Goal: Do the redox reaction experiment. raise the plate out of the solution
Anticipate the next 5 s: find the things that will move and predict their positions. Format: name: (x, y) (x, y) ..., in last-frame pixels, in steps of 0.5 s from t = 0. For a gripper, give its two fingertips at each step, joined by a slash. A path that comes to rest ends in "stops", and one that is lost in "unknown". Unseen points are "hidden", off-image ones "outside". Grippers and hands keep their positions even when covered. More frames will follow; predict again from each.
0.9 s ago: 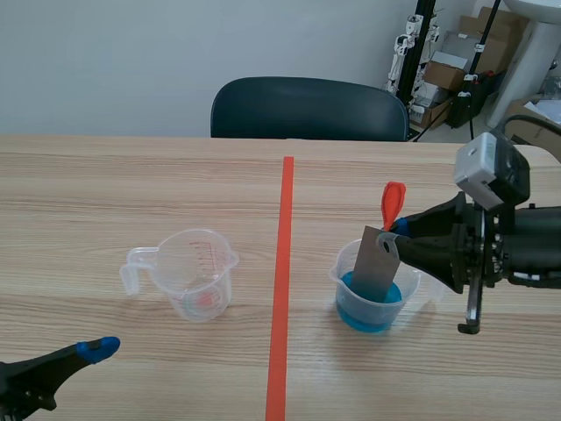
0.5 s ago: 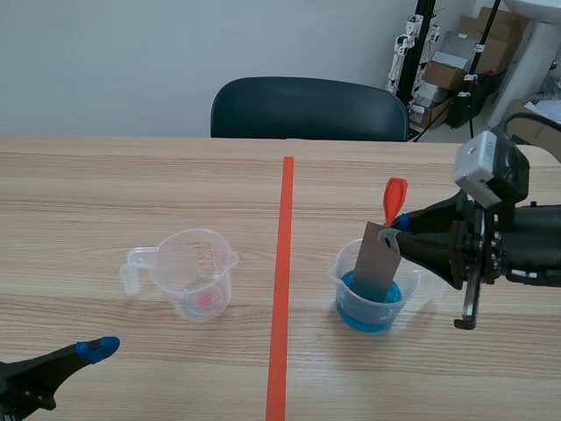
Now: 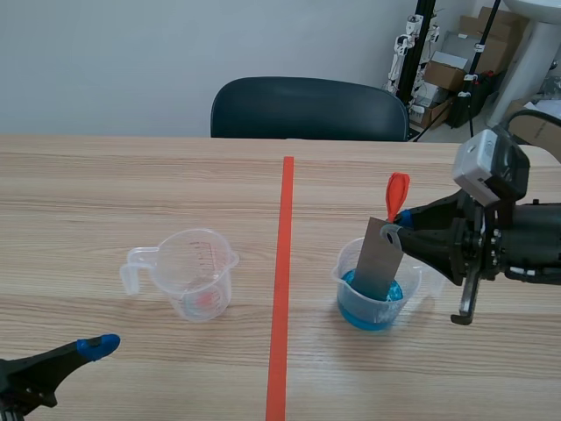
grey metal plate: (377, 261) (377, 261) (375, 263) (384, 264) (387, 252) (403, 227) (430, 188) (442, 159) (443, 150) (442, 145) (441, 141)
robot's left gripper: (116, 352)/outside (116, 352)/outside (116, 352)/outside (113, 384)/(129, 416) outside outside outside (19, 160)/(19, 160) (32, 124)/(32, 124) (113, 177)/(113, 177) (187, 171)/(187, 171)
robot's right gripper: (394, 224)/(395, 222) (394, 225)/(394, 223) (392, 228)/(392, 227) (400, 228)/(401, 227) (406, 211)/(407, 210) (427, 178)/(428, 177) (467, 131)/(467, 130) (487, 86)/(487, 85) (465, 106)/(466, 105) (475, 73)/(475, 72) (475, 72)/(475, 71)

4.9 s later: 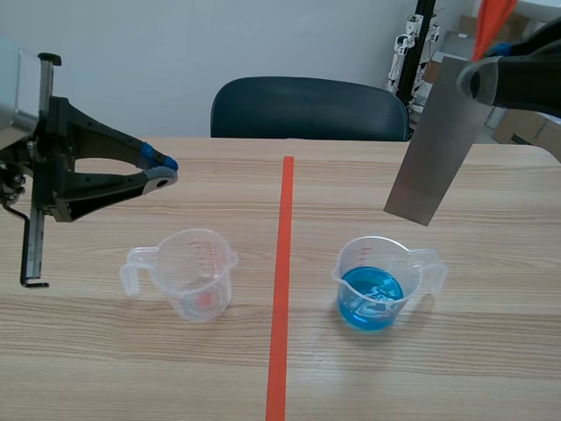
robot's left gripper: (174, 174)/(174, 174) (250, 166)/(250, 166) (305, 185)/(305, 185) (305, 190)/(305, 190) (308, 202)/(308, 202) (304, 206)/(304, 206) stops

